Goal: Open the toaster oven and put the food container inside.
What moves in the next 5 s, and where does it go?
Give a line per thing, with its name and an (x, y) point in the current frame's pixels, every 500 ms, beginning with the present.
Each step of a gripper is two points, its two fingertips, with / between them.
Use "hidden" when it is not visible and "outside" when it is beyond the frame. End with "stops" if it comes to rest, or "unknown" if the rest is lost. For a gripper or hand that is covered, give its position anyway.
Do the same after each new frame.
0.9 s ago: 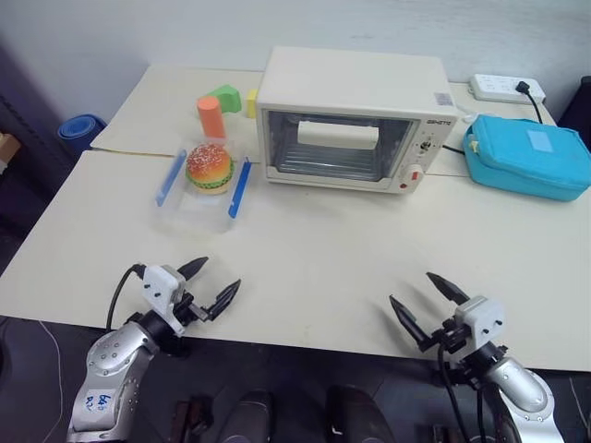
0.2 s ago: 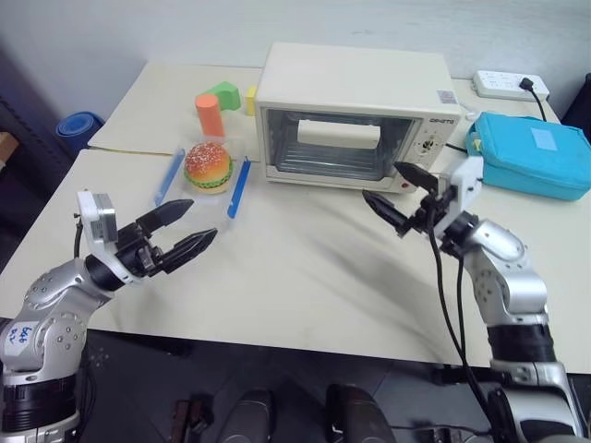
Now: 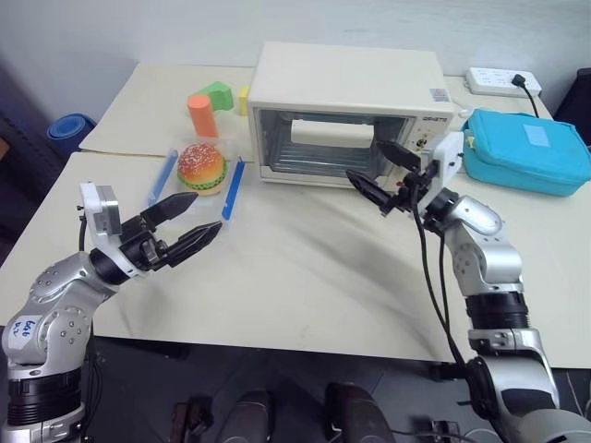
glass toaster oven door with white handle: (328, 149) (324, 174) (317, 194) (317, 213) stops
clear food container with blue clips: (197, 184) (197, 184) (188, 185) (195, 184) (193, 184) (197, 183) (198, 183) (197, 185) (204, 194) (263, 186) (296, 187)
toy hamburger: (201, 169) (201, 169) (192, 170) (201, 168) (199, 169) (202, 169) (203, 169) (207, 170) (225, 181) (282, 185) (316, 187)
left gripper: (198, 194)/(223, 222) (209, 183)/(235, 211) (241, 151)/(244, 154) (278, 208)/(281, 210) (209, 218)/(229, 231) (131, 233)/(166, 237) (150, 215)/(171, 214) (174, 206)/(182, 208) (164, 206)/(170, 207) (210, 186)/(212, 194) (250, 183)/(252, 188)
right gripper: (377, 141)/(346, 171) (358, 185)/(328, 218) (349, 207)/(320, 242) (410, 244)/(380, 278) (417, 228)/(388, 266) (400, 216)/(377, 259) (391, 226)/(371, 269) (393, 233)/(372, 275) (398, 236)/(375, 277) (408, 245)/(384, 284) (415, 255)/(387, 293)

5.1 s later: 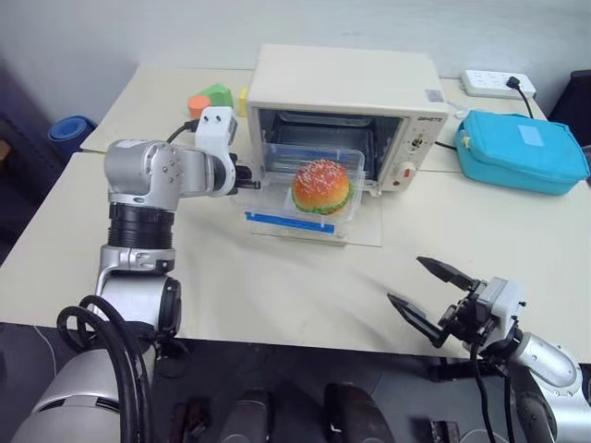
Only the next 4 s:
glass toaster oven door with white handle: (317, 217) (314, 216) (316, 217) (315, 217) (312, 216) (305, 215) (304, 215) (307, 187) (313, 147)
clear food container with blue clips: (302, 187) (315, 191) (316, 190) (315, 180) (314, 155) (310, 140) stops
toy hamburger: (321, 187) (338, 194) (339, 192) (337, 181) (336, 153) (331, 137) stops
left gripper: (258, 183)/(260, 186) (266, 158)/(269, 163) (273, 209)/(274, 213) (279, 213)/(281, 216) (281, 183)/(283, 185) (258, 184)/(261, 193) (221, 221)/(227, 254) (215, 207)/(227, 245) (190, 176)/(214, 203)
right gripper: (416, 258)/(387, 294) (417, 254)/(387, 290) (369, 243)/(359, 256) (348, 222)/(347, 225) (344, 189)/(343, 192) (351, 179)/(349, 182) (372, 225)/(371, 227) (370, 200)/(367, 203) (384, 137)/(380, 140)

